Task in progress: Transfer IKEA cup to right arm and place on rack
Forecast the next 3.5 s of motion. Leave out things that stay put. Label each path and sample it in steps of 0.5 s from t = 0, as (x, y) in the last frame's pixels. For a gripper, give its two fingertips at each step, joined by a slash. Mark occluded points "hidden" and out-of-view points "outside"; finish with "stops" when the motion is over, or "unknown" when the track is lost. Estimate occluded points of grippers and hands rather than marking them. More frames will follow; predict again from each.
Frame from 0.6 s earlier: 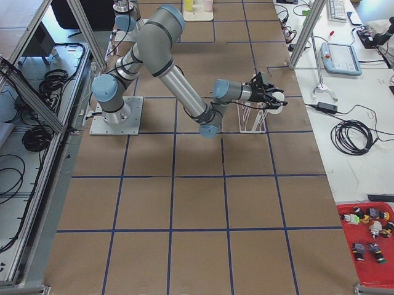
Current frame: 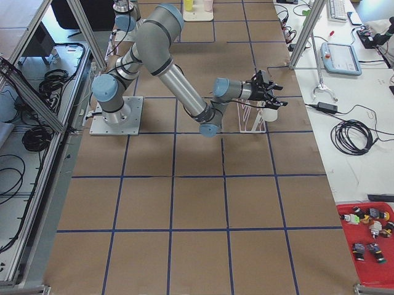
robot's right gripper: (283, 89)/(287, 103) (286, 80)/(291, 95) (279, 66)/(283, 82) (255, 58)/(257, 72) (224, 48)/(223, 62) (209, 41)/(208, 54) stops

